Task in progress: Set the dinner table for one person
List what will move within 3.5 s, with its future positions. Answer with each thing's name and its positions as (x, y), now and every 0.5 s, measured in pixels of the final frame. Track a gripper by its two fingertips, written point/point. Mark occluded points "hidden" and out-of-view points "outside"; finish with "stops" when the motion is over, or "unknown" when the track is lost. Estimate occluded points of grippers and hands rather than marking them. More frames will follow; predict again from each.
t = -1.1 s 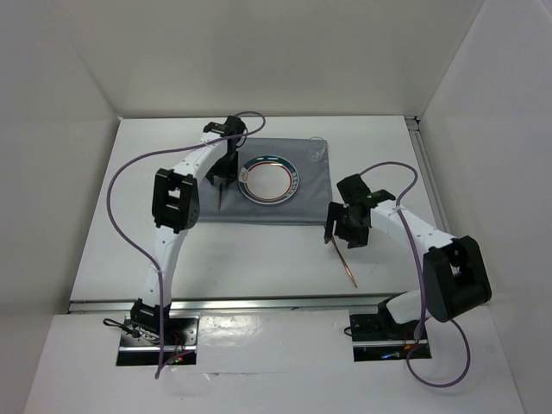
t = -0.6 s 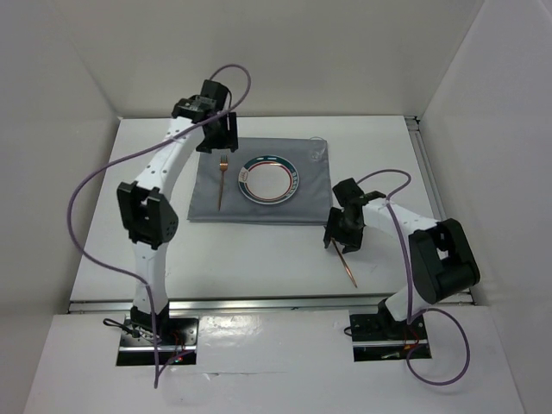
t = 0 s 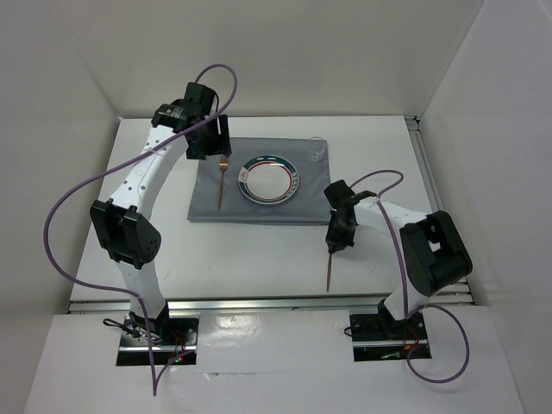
copper knife: (329, 265) (333, 257) (319, 221) (313, 192) stops
robot's left gripper: (205, 157)/(228, 154) (205, 158)/(228, 155) (204, 158)/(227, 155) (201, 160)/(224, 157) (200, 166)/(223, 163) (201, 168)/(223, 166) (196, 164)/(220, 161) (195, 175)/(219, 171)
robot's right gripper: (332, 250)/(332, 250) (340, 244)/(340, 244) (325, 207)/(325, 207) (314, 180)/(314, 180) (313, 179)/(313, 179) (310, 185)/(313, 185) (309, 162)/(333, 168) (347, 197)/(376, 207)

